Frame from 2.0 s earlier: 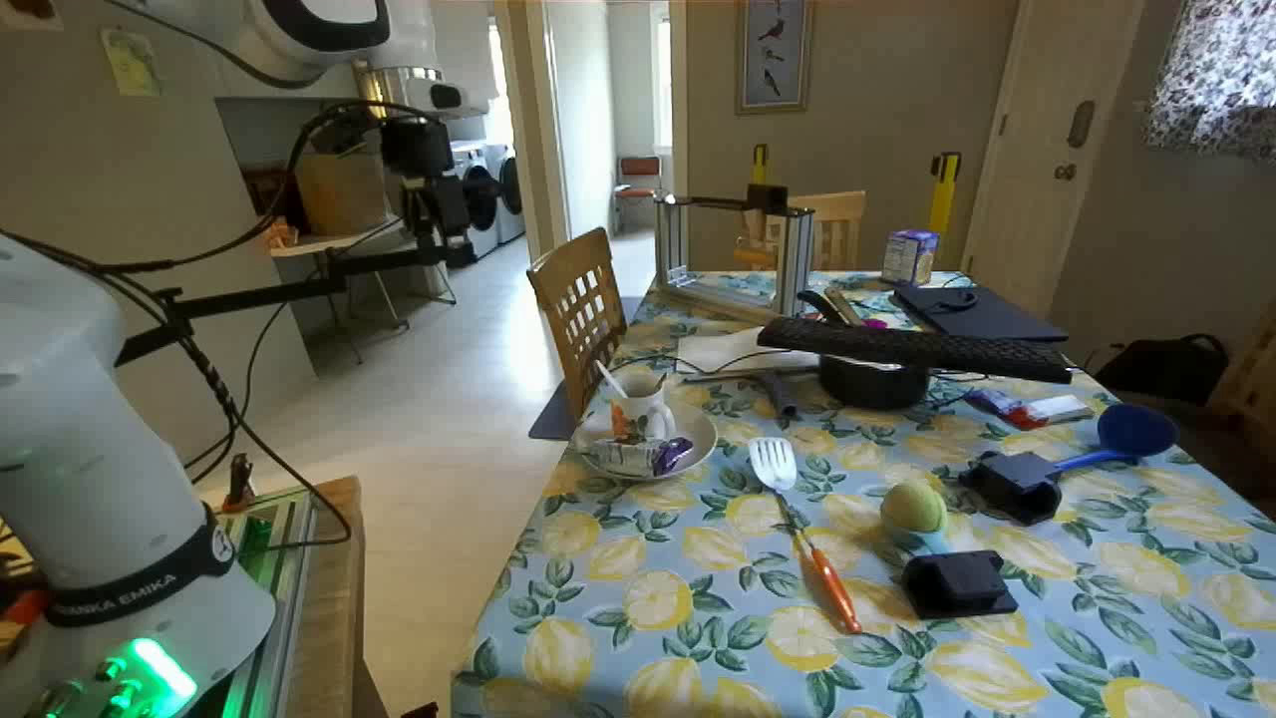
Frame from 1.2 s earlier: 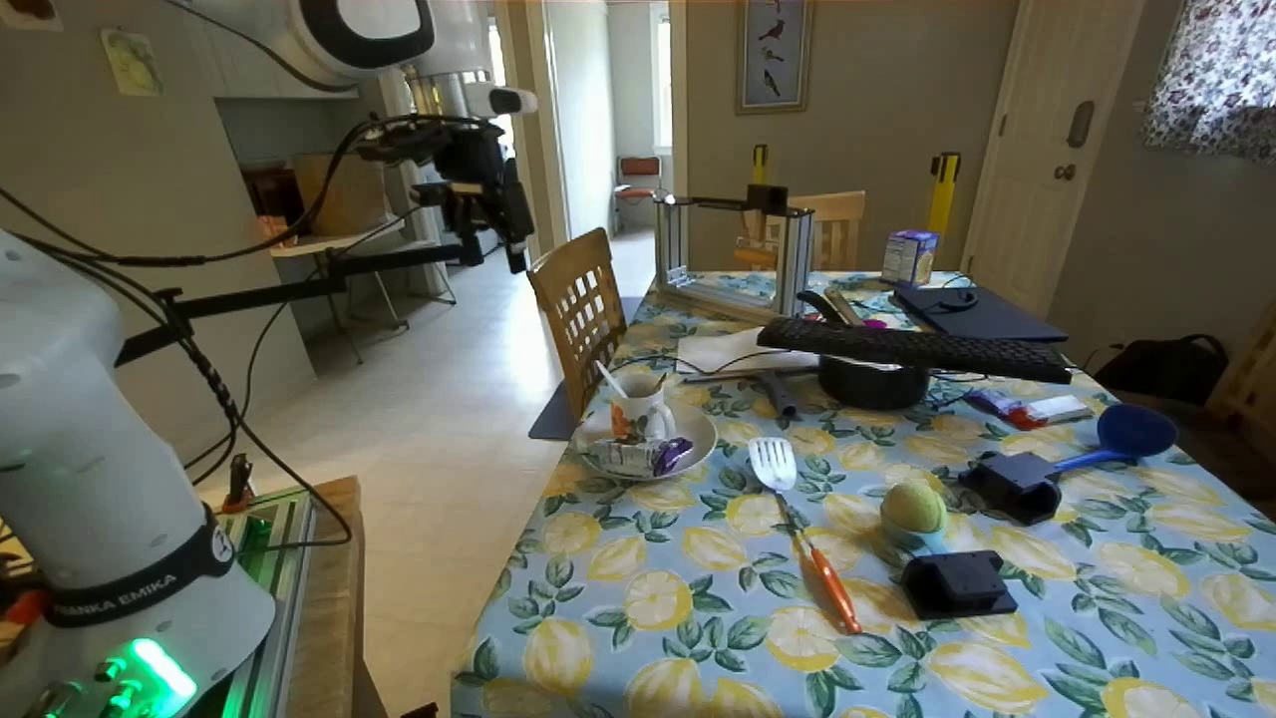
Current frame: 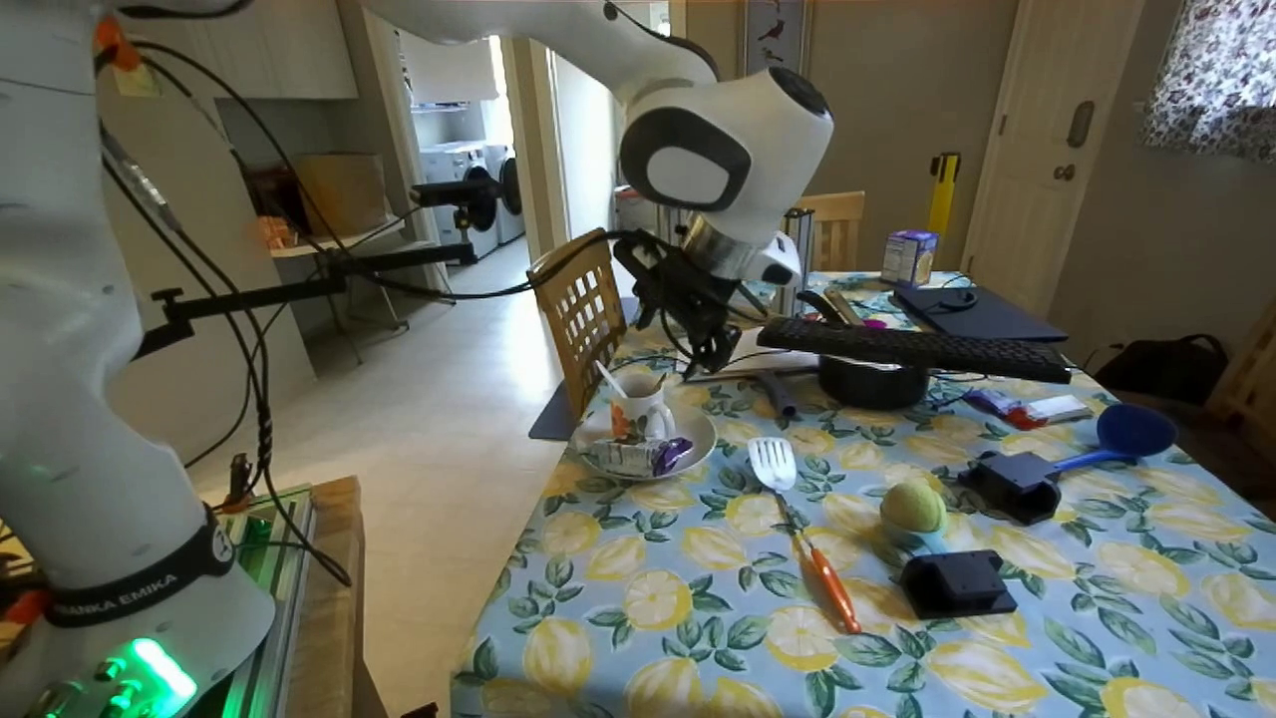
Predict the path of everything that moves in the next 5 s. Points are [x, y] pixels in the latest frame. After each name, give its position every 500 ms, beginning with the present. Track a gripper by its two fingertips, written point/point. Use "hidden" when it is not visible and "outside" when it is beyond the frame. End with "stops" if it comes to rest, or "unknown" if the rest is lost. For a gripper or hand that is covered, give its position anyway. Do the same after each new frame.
gripper: [687, 377]/[645, 332] [690, 379]/[649, 333] [700, 421]/[669, 364] [722, 445]/[702, 387] [735, 459]/[720, 401] [741, 478]/[707, 424] [724, 465]/[688, 416] [704, 480]/[672, 431] [702, 474]/[677, 428] [694, 465]/[678, 418] [702, 457]/[688, 411]

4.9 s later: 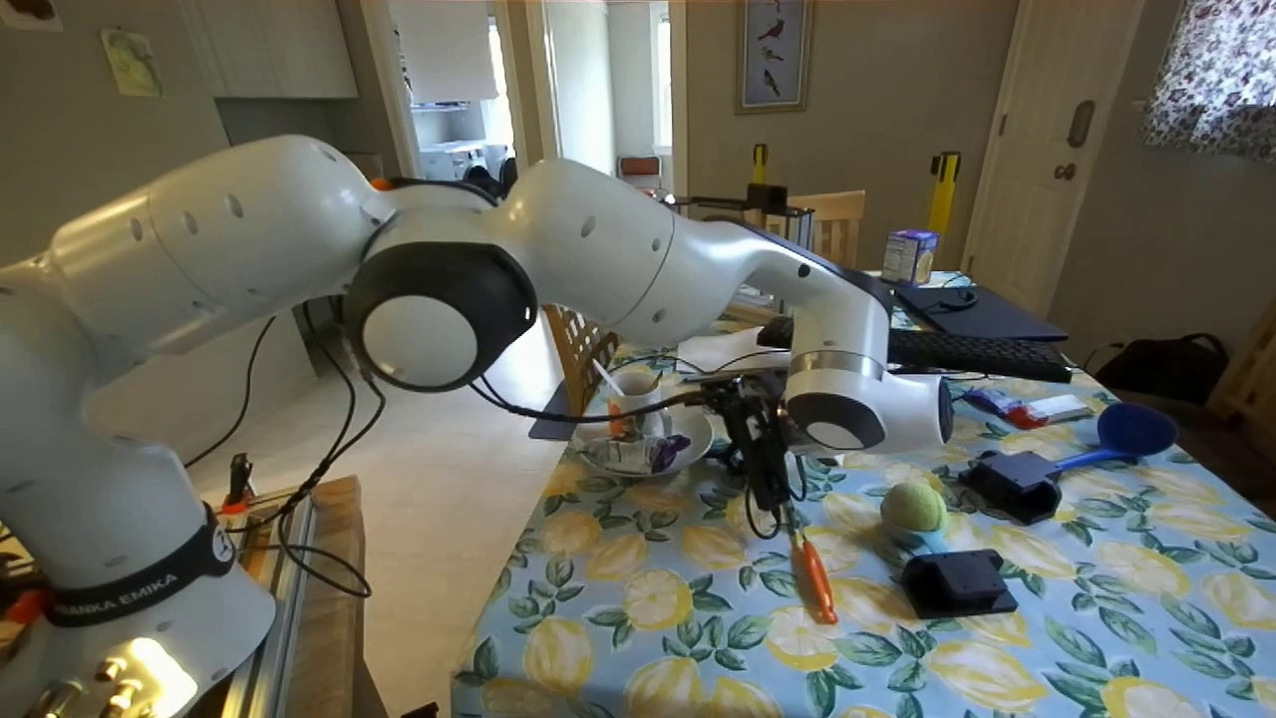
white plate: [642, 439] [640, 439] [657, 427] [676, 413] [706, 397] [711, 393] [712, 393] [727, 401] [749, 408] [776, 413] [809, 422]
white mug: [636, 403] [634, 403] [658, 394] [685, 385] [715, 371] [721, 367] [722, 367] [743, 375] [768, 384] [798, 390] hidden
white plastic spoon: [618, 393] [616, 393] [642, 381] [670, 368] [705, 358] [711, 355] [712, 355] [732, 361] [760, 366] [789, 367] hidden
purple and silver snack packet: [636, 455] [634, 455] [650, 438] [667, 420] [694, 405] [698, 401] [698, 401] [713, 411] [733, 418] [752, 419] [781, 424]
orange-handled spatula: [795, 525] [792, 525] [790, 524] [788, 523] [788, 523] [788, 523] [788, 523] [787, 523] [780, 531] [774, 529] [758, 522]
gripper: [702, 458]/[687, 411] [697, 452]/[690, 430] [691, 446]/[690, 441] [707, 442]/[706, 438] [757, 425]/[754, 422] [759, 418]/[756, 415] [758, 421]/[756, 417] [774, 431]/[772, 427] [798, 444]/[796, 440] [819, 449]/[817, 445] [845, 462]/[843, 457]

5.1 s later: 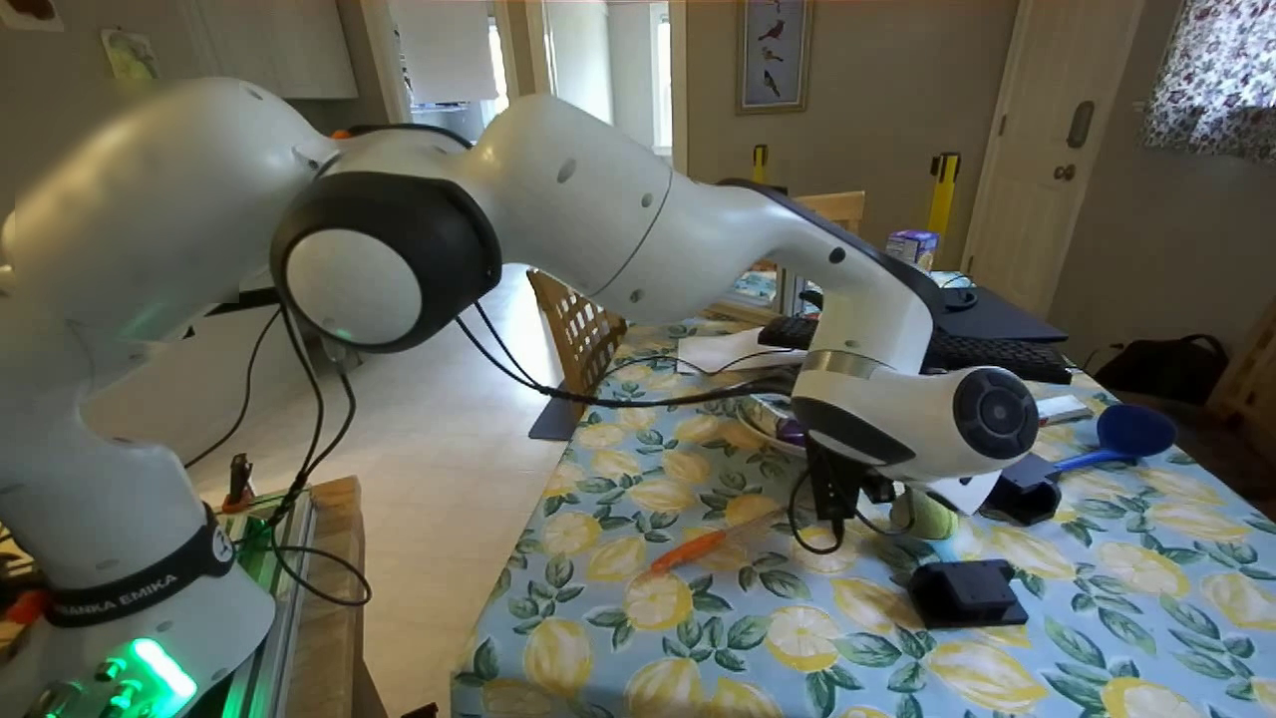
white plate: [813, 423] hidden hidden hidden hidden hidden [857, 445] stops
purple and silver snack packet: [786, 425] hidden hidden hidden hidden hidden [815, 443] stops
gripper: [848, 464]/[847, 460] [876, 476]/[876, 471] [888, 484]/[889, 478] [881, 486]/[884, 447] [865, 482]/[874, 416] [845, 463]/[861, 399] [817, 477]/[840, 417] [789, 472]/[806, 414] [776, 486]/[786, 428] [762, 489]/[765, 433] [799, 463]/[807, 408]

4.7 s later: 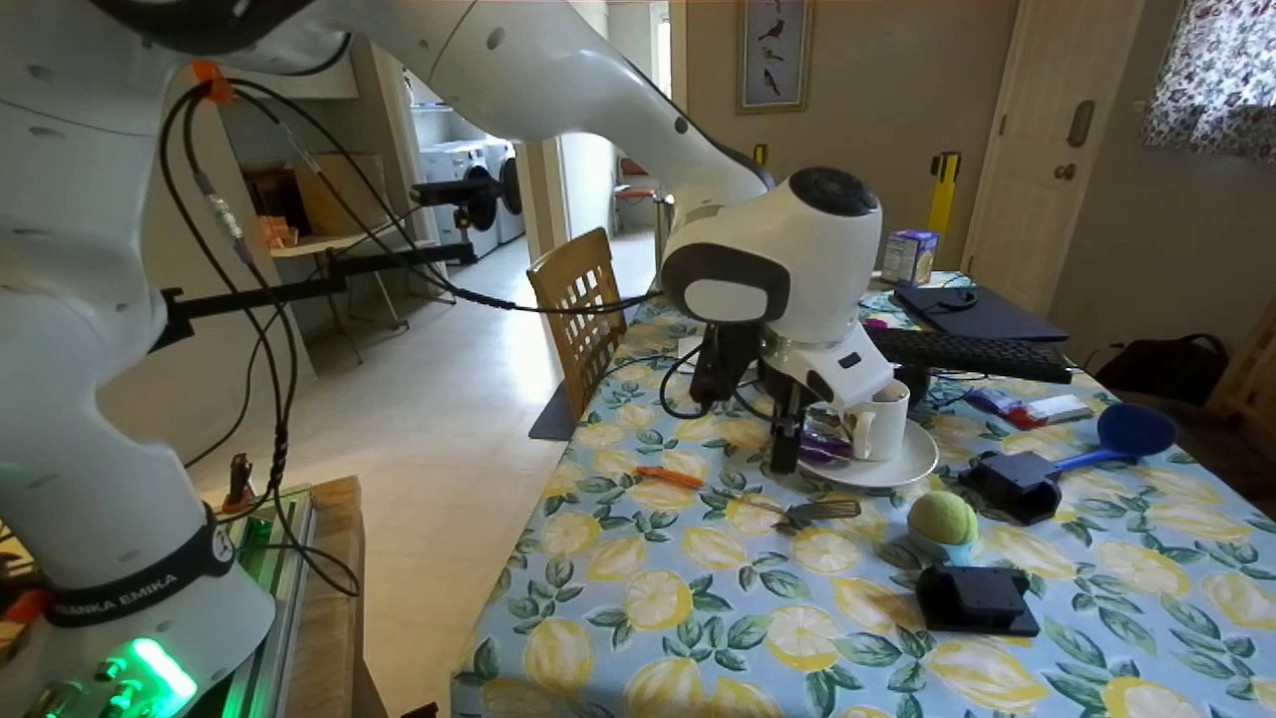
purple and silver snack packet: [815, 443] [815, 443] [814, 438] [811, 431] [781, 421] [730, 410] [708, 376] [698, 382] [688, 399] stops
gripper: [778, 474]/[784, 418] [807, 464]/[815, 411] [824, 452]/[828, 425] [831, 445]/[832, 438] [806, 425]/[805, 421] [757, 412]/[755, 408] [737, 383]/[735, 380] [725, 387]/[723, 384] [711, 405]/[708, 397] [756, 418]/[749, 384] [838, 416]/[817, 360]

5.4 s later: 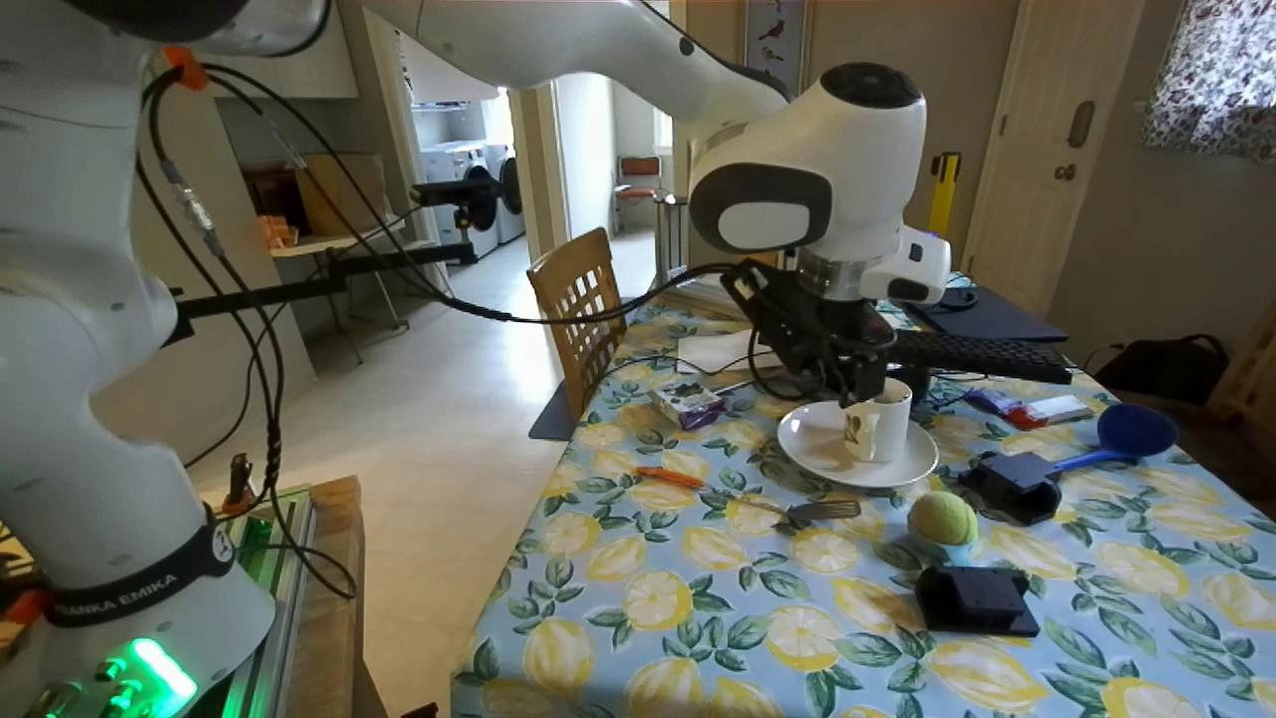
white mug: [877, 421] [877, 421] [877, 421] [877, 421] [877, 421] [877, 421] [879, 420] [885, 418] [896, 412] [921, 394] [972, 437]
gripper: [847, 406]/[806, 357] [849, 404]/[806, 355] [882, 396]/[817, 363] [926, 400]/[854, 386] [926, 417]/[856, 405] [909, 427]/[842, 415] [903, 440]/[851, 430] [890, 437]/[874, 435] [885, 435]/[878, 434] [912, 414]/[904, 412] [947, 446]/[938, 442]

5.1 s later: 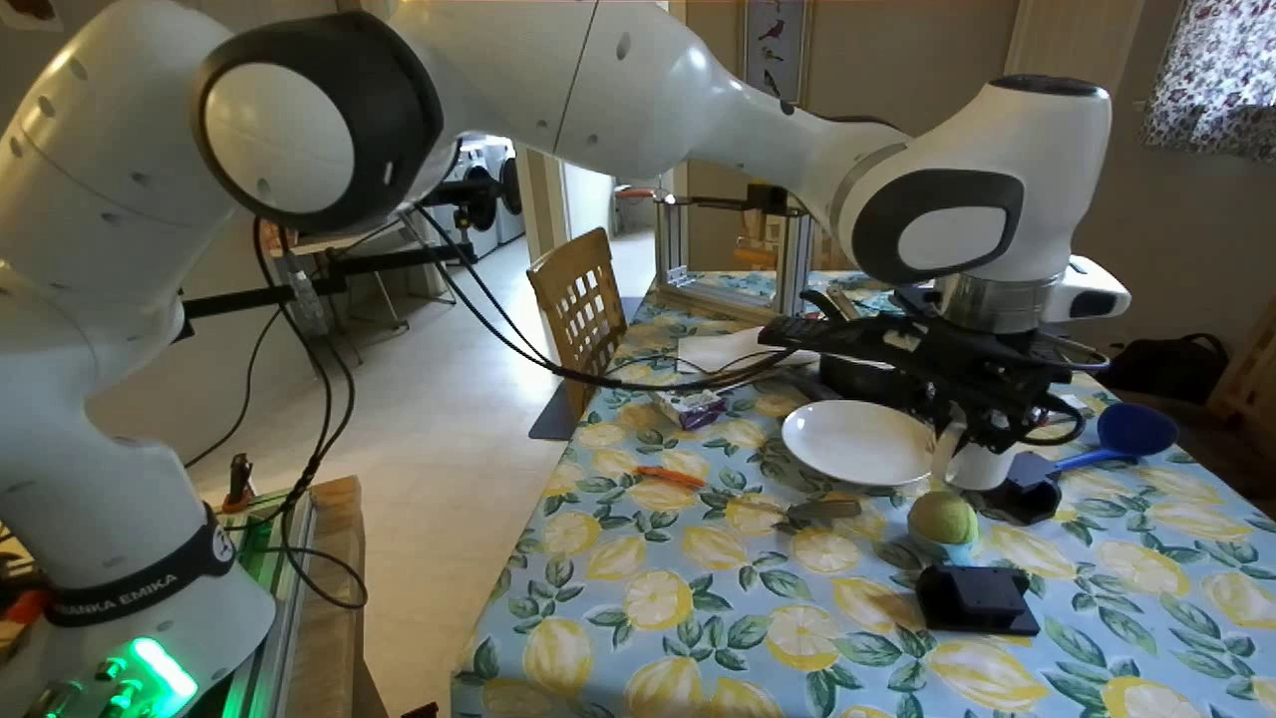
white mug: [979, 443] [1033, 474] [1087, 504] [1096, 526] [1095, 535] [1085, 530] [1070, 533] [1060, 536] stops
white plastic spoon: hidden hidden [1111, 465] [1109, 482] [1105, 493] [1096, 491] [1080, 496] [1069, 501] [1070, 501] [1065, 507] hidden
gripper: [953, 456]/[945, 452] [1001, 510]/[993, 503] [1035, 517]/[1030, 510] [1030, 535]/[1024, 528] [1045, 543]/[1039, 537] [1034, 537]/[1029, 530] [1020, 534]/[1015, 528] [1012, 541]/[1002, 526] [1044, 532]/[1008, 485] [1123, 527]/[1028, 465] [1074, 571]/[967, 510]

